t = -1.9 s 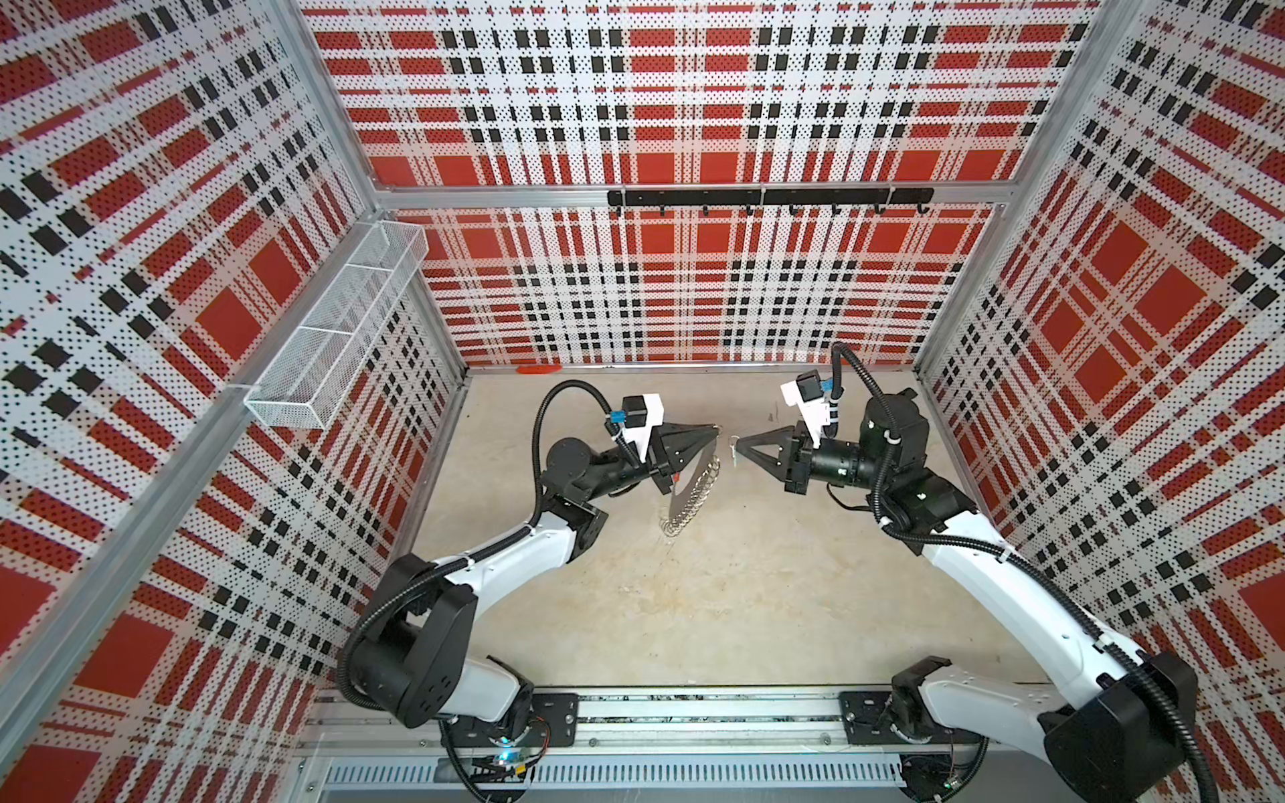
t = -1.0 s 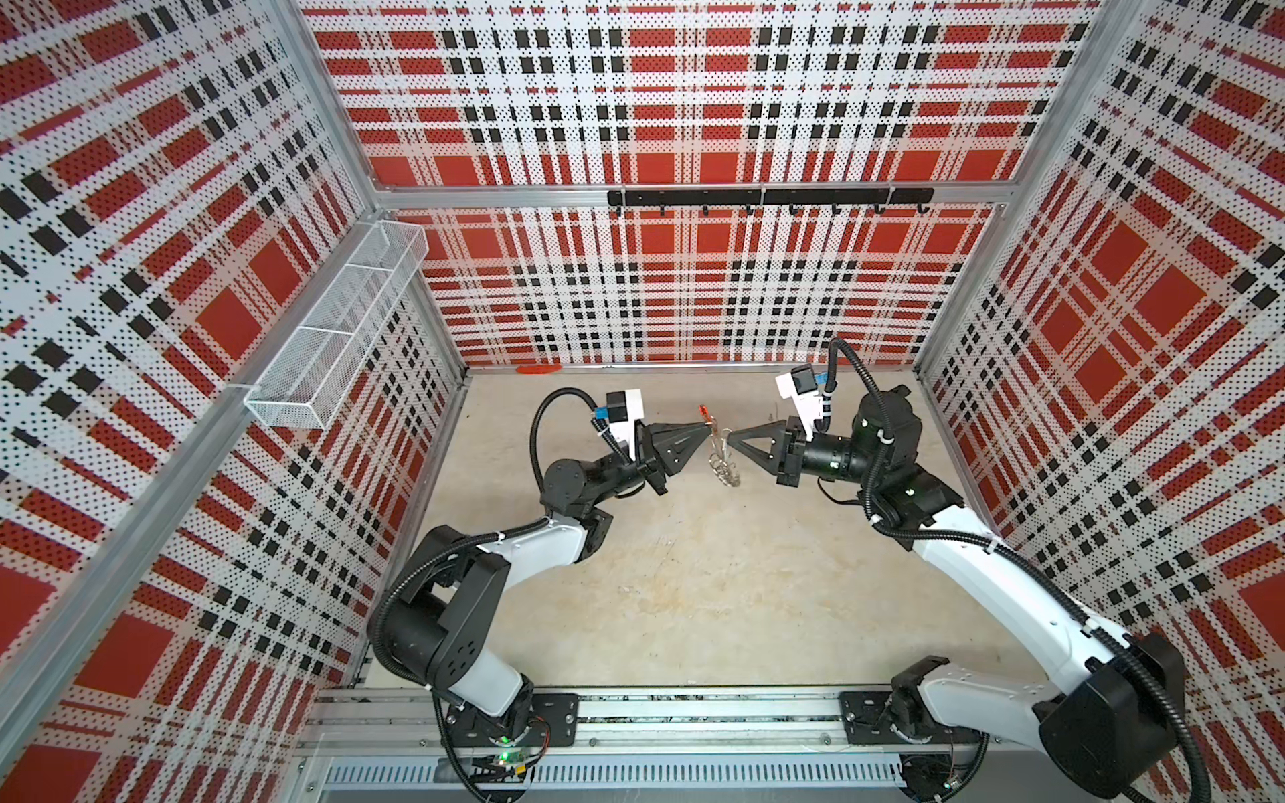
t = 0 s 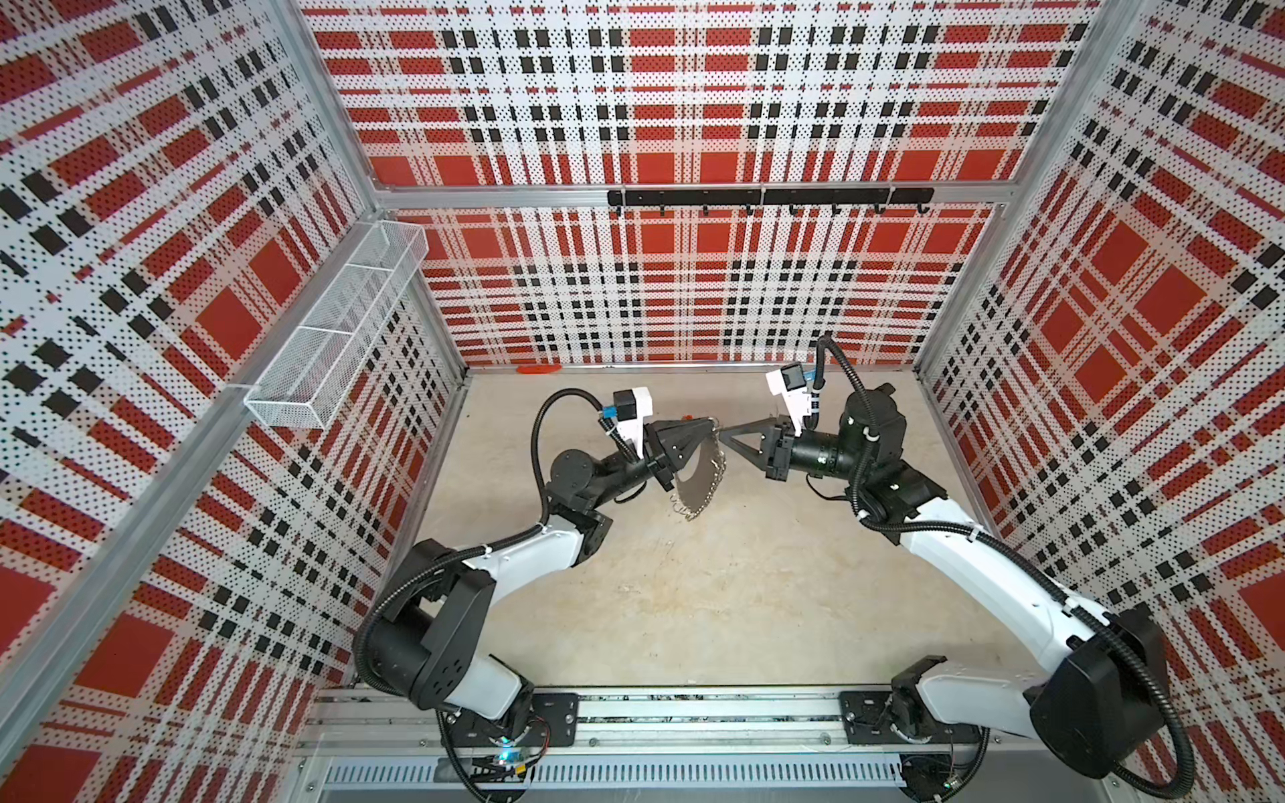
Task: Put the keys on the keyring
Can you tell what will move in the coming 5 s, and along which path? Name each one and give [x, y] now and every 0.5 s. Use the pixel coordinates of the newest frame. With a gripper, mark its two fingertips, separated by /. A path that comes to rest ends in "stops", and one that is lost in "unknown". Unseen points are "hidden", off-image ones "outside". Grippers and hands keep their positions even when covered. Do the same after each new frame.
metal keyring holder with red handle: [697, 470] [721, 458] [699, 463] [701, 473] [710, 465] [721, 448] [721, 446] [717, 454] [717, 445] [721, 460] [721, 460]
key with light teal head: [721, 436] [725, 446] [739, 469] [754, 527] [763, 514] stops
robot's right gripper: [719, 437]/[719, 436] [727, 441]/[728, 441] [741, 447]/[741, 447] [760, 522]/[762, 522] [756, 465]/[770, 466] [742, 425]/[743, 419] [730, 426]/[728, 421] stops

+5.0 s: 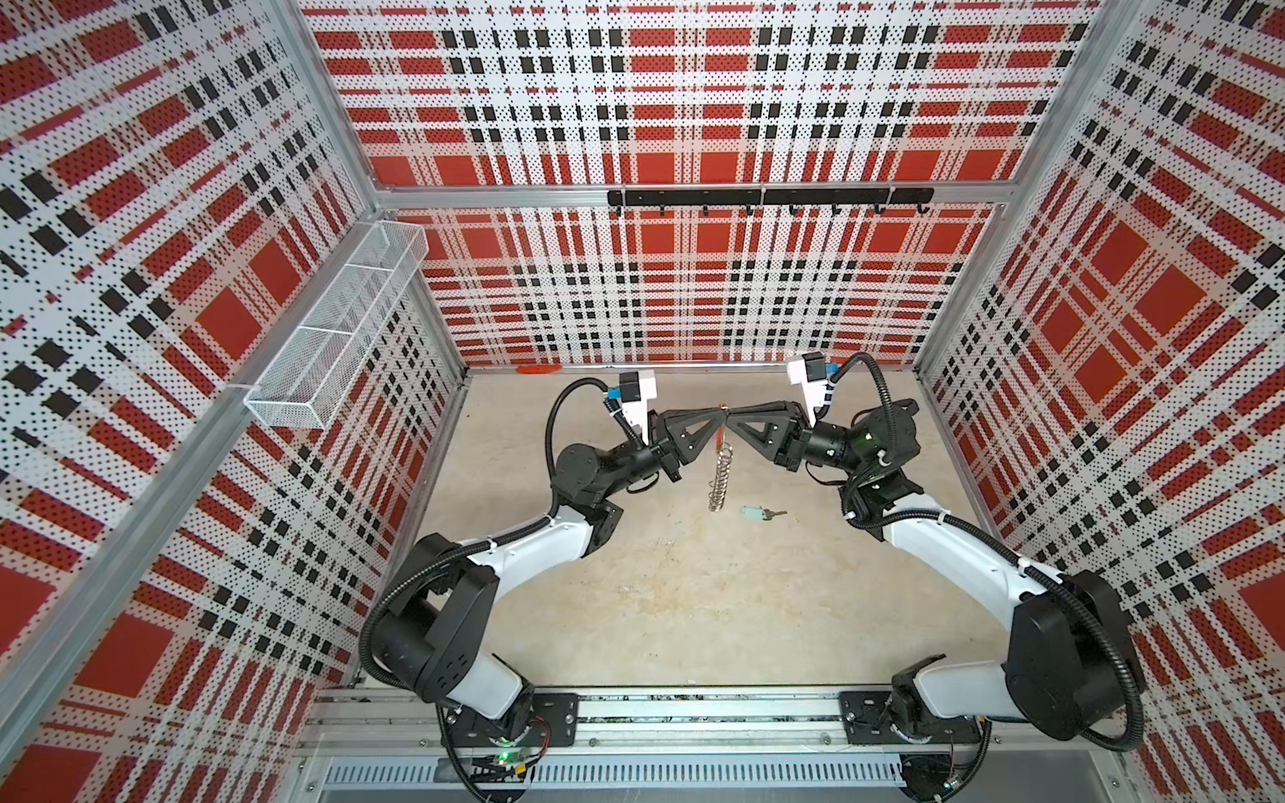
metal keyring holder with red handle: [721, 460] [719, 461] [719, 466] [720, 476] [721, 478] [718, 472] [723, 449] [723, 443] [715, 445] [692, 436] [685, 434]
robot's left gripper: [724, 413]/[724, 413] [721, 411]/[724, 415] [714, 426]/[720, 437] [718, 440]/[722, 452] [722, 448]/[722, 450] [719, 459]/[719, 460] [719, 416]/[719, 416] [721, 406]/[721, 406] [712, 400]/[712, 400] [690, 406]/[690, 406] [694, 411]/[694, 411]
robot's right gripper: [727, 420]/[727, 415] [724, 416]/[724, 415] [729, 437]/[730, 436] [728, 449]/[729, 448] [726, 453]/[727, 452] [732, 440]/[748, 420] [737, 427]/[745, 420] [729, 427]/[736, 418] [763, 470]/[778, 468] [765, 520]/[780, 518] [760, 512]/[768, 510]

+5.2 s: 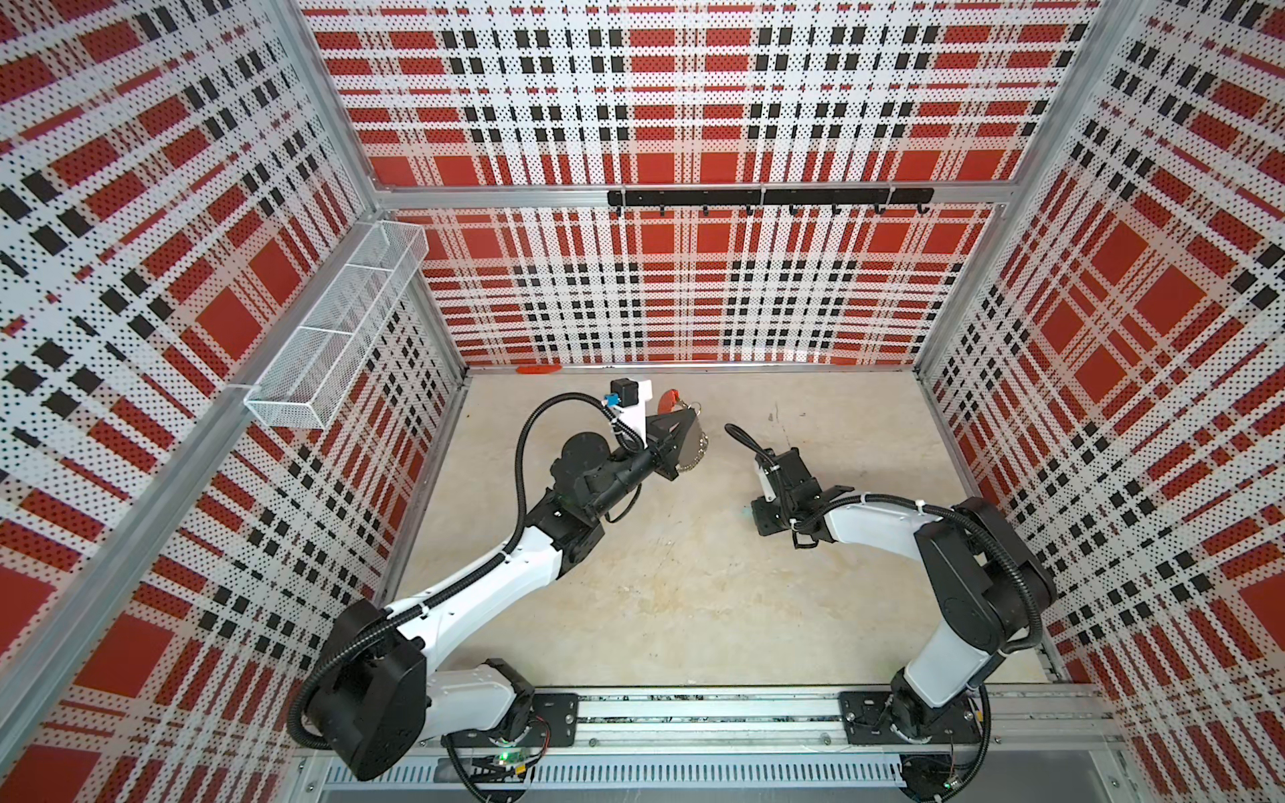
metal keyring holder with red handle: [685, 434] [698, 450] [694, 450] [704, 451] [710, 448] [699, 466] [703, 447] stops
key with light teal head: [763, 514] hidden [725, 446] [720, 434] [716, 422] [713, 418] [709, 420] stops
robot's right gripper: [759, 512]/[767, 510] [764, 507]/[765, 507] [744, 444]/[745, 443] [722, 434]/[722, 433] [718, 425]/[718, 424] [717, 417]/[717, 416] [717, 413]/[717, 412] [708, 418]/[708, 417] [704, 422]/[704, 422] [727, 404]/[733, 401] [712, 416]/[717, 402]

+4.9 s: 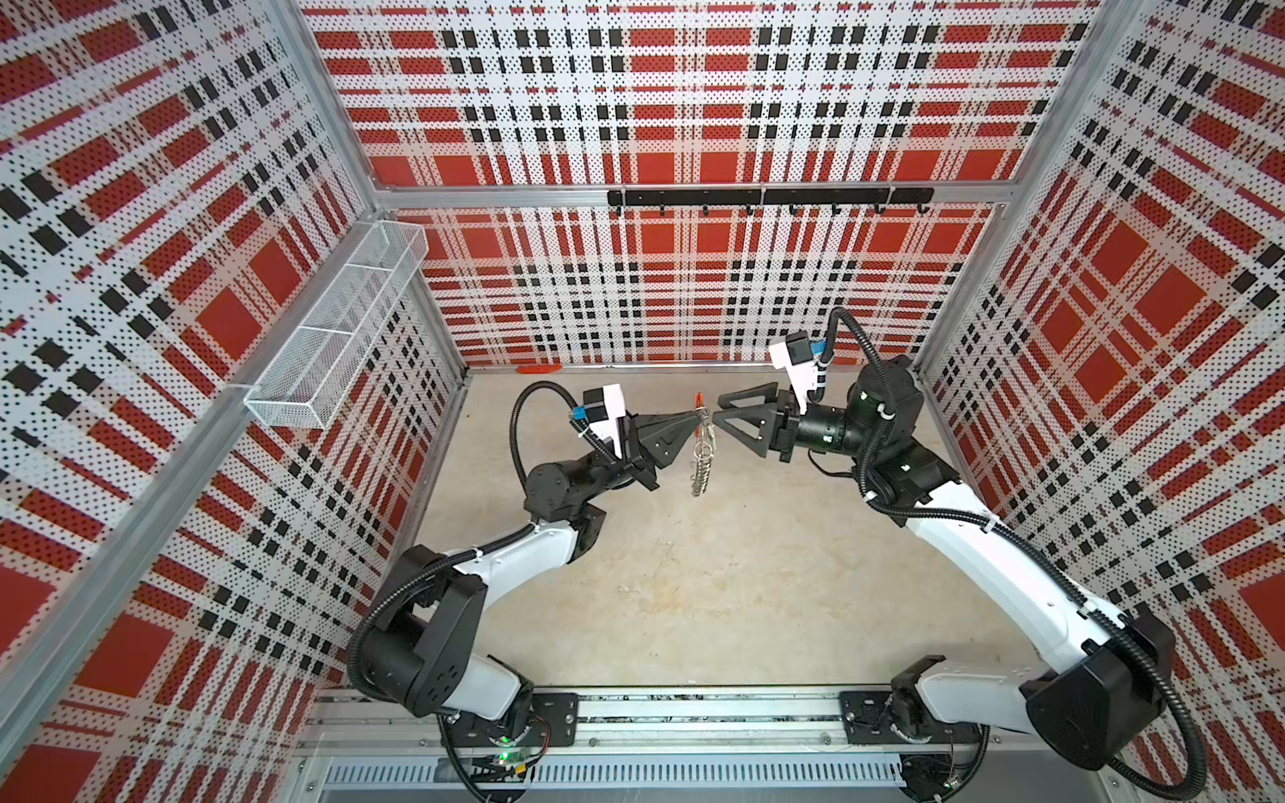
metal keyring holder with red handle: [703, 446] [691, 460] [701, 448] [705, 442] [693, 460] [704, 473] [711, 466] [710, 462] [711, 456] [714, 444] [717, 432]
robot's left gripper: [697, 416]/[697, 416] [695, 412]/[695, 412] [695, 411]/[695, 411] [695, 410]/[695, 410] [694, 407]/[697, 417] [706, 388]/[710, 402] [703, 420]/[706, 436] [710, 434]/[710, 436] [712, 439]/[712, 439] [715, 406]/[715, 406] [717, 404]/[717, 404]
robot's right gripper: [716, 415]/[721, 400] [706, 414]/[710, 401] [702, 416]/[705, 401] [700, 413]/[702, 405] [699, 411]/[699, 409] [714, 430]/[715, 428] [716, 434]/[717, 432] [713, 436]/[714, 434] [734, 420]/[746, 406] [731, 416]/[735, 406] [731, 406]/[731, 404]

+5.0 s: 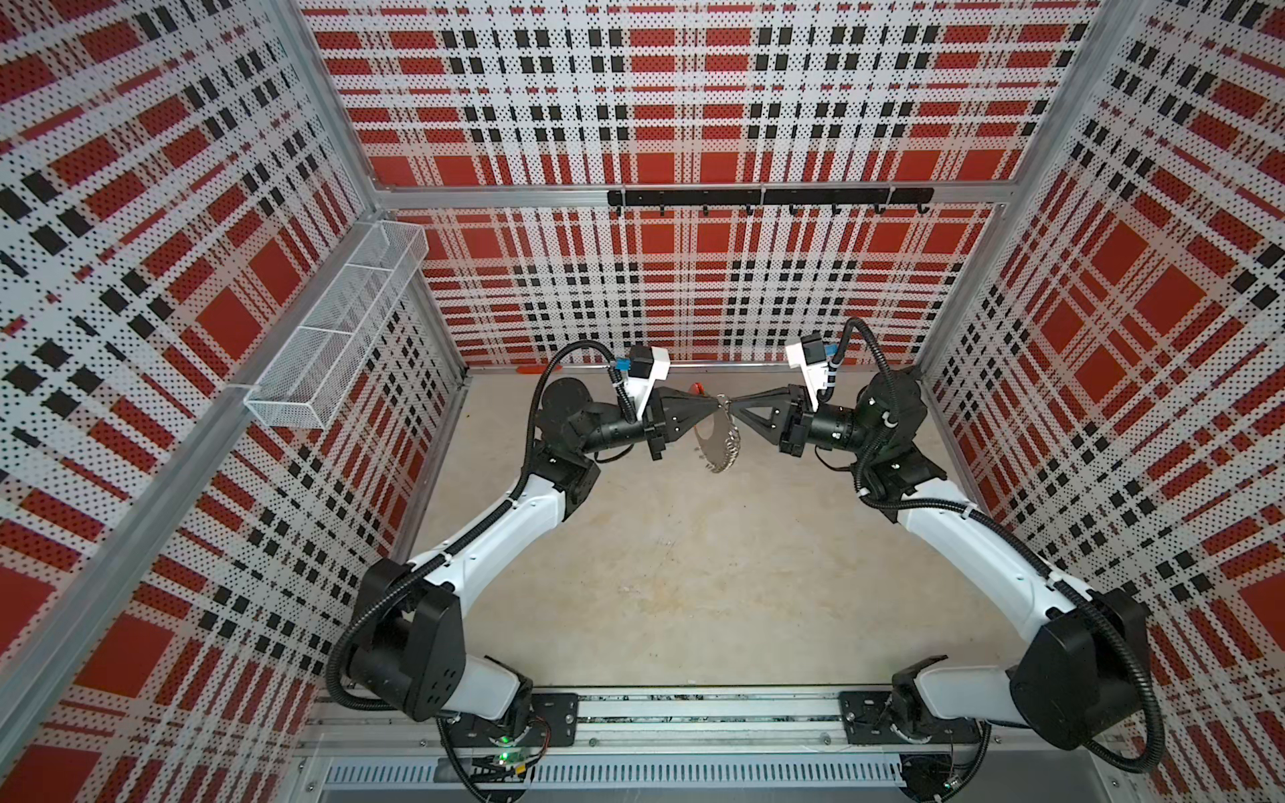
metal keyring holder with red handle: [717, 432] [700, 447] [745, 438] [713, 444] [711, 444] [711, 441] [711, 438] [710, 435] [719, 460] [731, 459] [730, 450]

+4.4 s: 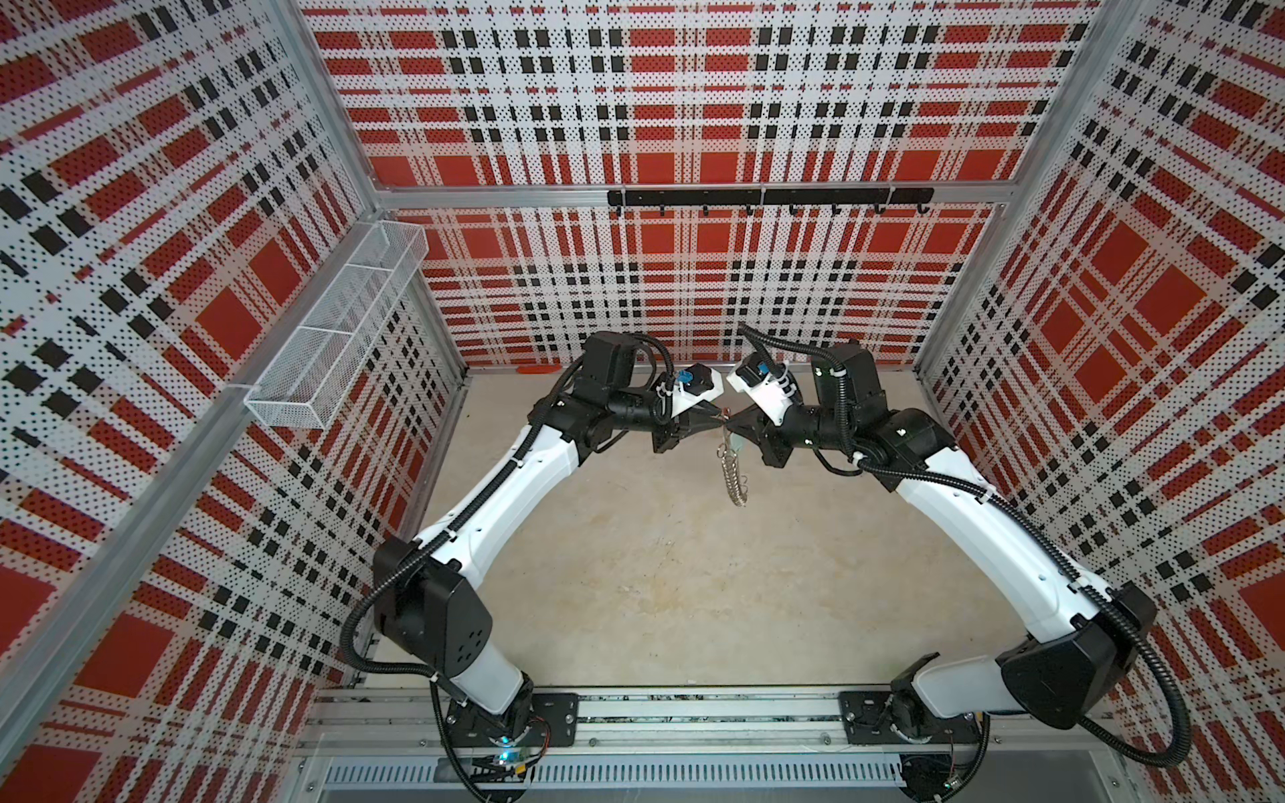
metal keyring holder with red handle: [731, 460] [730, 451] [729, 442] [725, 440] [731, 436] [717, 430] [711, 432] [733, 433] [735, 435] [715, 438] [715, 440]
key with light teal head: [733, 440] [734, 432] [734, 424] stops
robot's left gripper: [721, 413]/[722, 424] [722, 416]/[722, 416] [723, 411]/[723, 411] [725, 402]/[725, 402] stops
robot's right gripper: [727, 425]/[728, 423] [723, 428]/[734, 414] [752, 409]/[760, 397] [745, 404]/[748, 394] [739, 404]/[741, 396] [738, 399]/[738, 398] [732, 405]/[732, 404] [726, 410]/[729, 400] [754, 403]/[760, 389] [734, 405]/[737, 397] [732, 398]/[733, 397]

